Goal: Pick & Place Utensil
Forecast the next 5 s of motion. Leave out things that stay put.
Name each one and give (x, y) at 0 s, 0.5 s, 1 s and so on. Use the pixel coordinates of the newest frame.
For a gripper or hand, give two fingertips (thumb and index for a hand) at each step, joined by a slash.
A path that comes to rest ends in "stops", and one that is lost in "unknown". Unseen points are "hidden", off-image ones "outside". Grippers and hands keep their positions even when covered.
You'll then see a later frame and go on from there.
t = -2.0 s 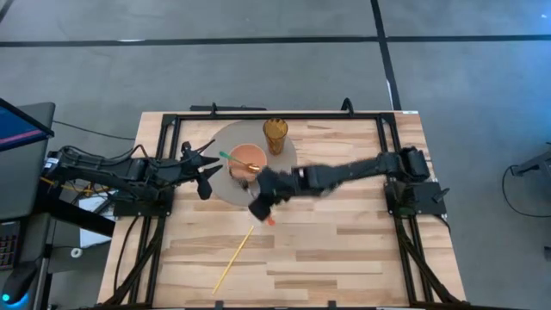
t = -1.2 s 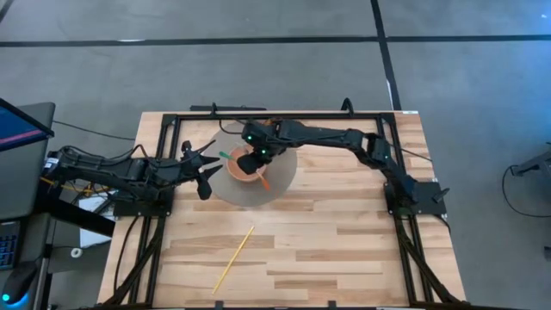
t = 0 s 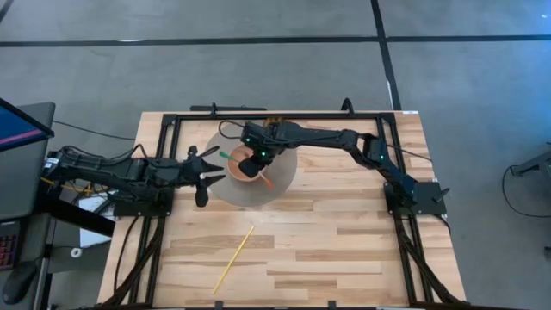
orange-handled fork: (258, 171) (245, 168) (229, 146) (236, 155) (243, 165) (243, 167) (241, 164) (239, 158) stops
left gripper: (226, 176)/(224, 168) (232, 192)/(232, 185) (238, 186)/(237, 180) (233, 176)/(232, 169) (227, 166)/(227, 157) (231, 168)/(230, 158) (235, 170)/(234, 160) (236, 169)/(234, 159) (238, 169)/(236, 159) (239, 165)/(238, 158) (238, 161)/(237, 160)
right gripper: (256, 171)/(258, 169) (244, 169)/(247, 166) (230, 149)/(230, 146) (237, 158)/(236, 155) (243, 167)/(242, 164) (243, 167)/(242, 165) (241, 163)/(240, 161) (239, 157)/(239, 154) (239, 153)/(239, 151) stops

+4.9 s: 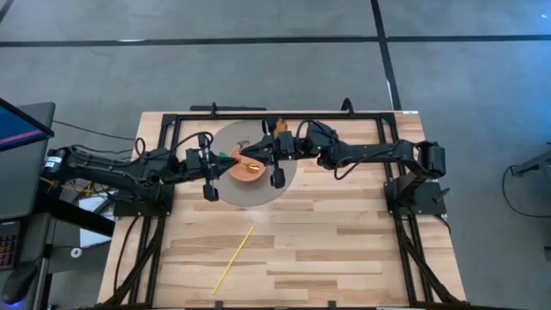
orange-handled fork: (238, 155) (238, 152) (237, 149) (237, 161) (239, 173) (232, 175) (238, 174) (242, 172) stops
yellow straw: (233, 260) (233, 260) (233, 260) (233, 260) (233, 260) (233, 260) (233, 260) (233, 260) (233, 260) (232, 263) (223, 250)
left gripper: (238, 161)/(238, 159) (235, 162)/(235, 161) (232, 164)/(232, 162) (228, 174)/(229, 172) (227, 184)/(228, 182) (218, 188)/(221, 185) (221, 186)/(224, 181) (226, 178)/(228, 175) (216, 166)/(216, 163) stops
right gripper: (240, 153)/(240, 151) (251, 156)/(251, 150) (262, 159)/(262, 150) (266, 164)/(267, 154) (265, 171)/(267, 161) (265, 178)/(267, 168) (264, 180)/(266, 171) (264, 188)/(265, 179) (253, 222)/(251, 214) (251, 236)/(248, 228) (251, 233)/(249, 229)

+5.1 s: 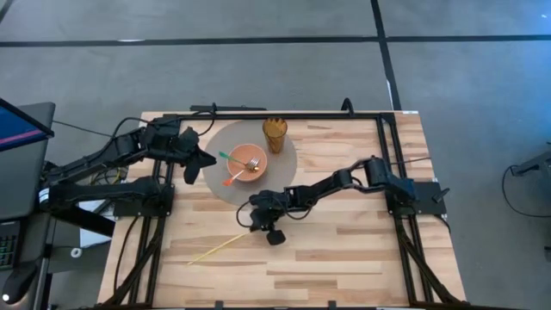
yellow straw: (221, 246) (229, 219) (256, 163) (284, 121) (294, 124) (295, 132) (295, 133) (291, 136) (283, 136) stops
left gripper: (216, 162)/(216, 159) (216, 162)/(216, 159) (217, 161)/(217, 159) (216, 158)/(216, 156) (216, 157)/(216, 154) (216, 156)/(216, 154) (217, 156)/(217, 153) (218, 155)/(217, 153) (217, 152)/(217, 150) (216, 150)/(216, 147) (216, 147)/(216, 145)
right gripper: (251, 232)/(250, 229) (262, 211)/(261, 208) (288, 163)/(288, 159) (310, 125)/(311, 122) (317, 129)/(318, 126) (317, 137)/(318, 134) (317, 138)/(318, 135) (311, 136)/(311, 134) (291, 132)/(292, 129) (291, 131)/(293, 126) (296, 130)/(299, 123)

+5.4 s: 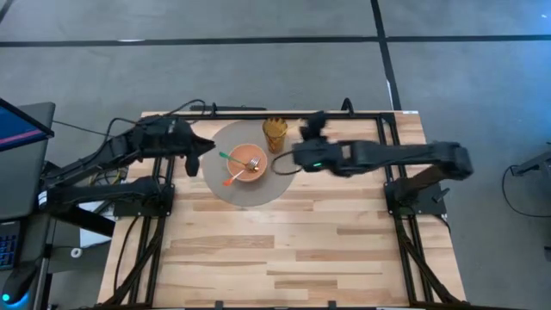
left gripper: (215, 146)/(215, 143) (191, 149)/(191, 146) (196, 154)/(195, 152) (209, 160)/(209, 157) (216, 163)/(216, 160) (221, 165)/(221, 162) stops
right gripper: (300, 130)/(304, 121) (320, 148)/(321, 145) (335, 156)/(335, 155) (346, 158)/(346, 157) (348, 161)/(348, 160) stops

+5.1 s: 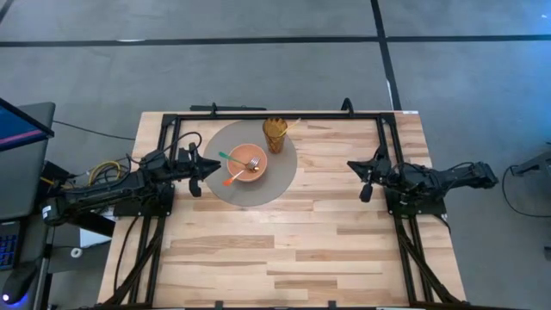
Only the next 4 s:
human hand: outside outside outside outside outside (0, 285)/(7, 271) (3, 283)/(18, 267) stops

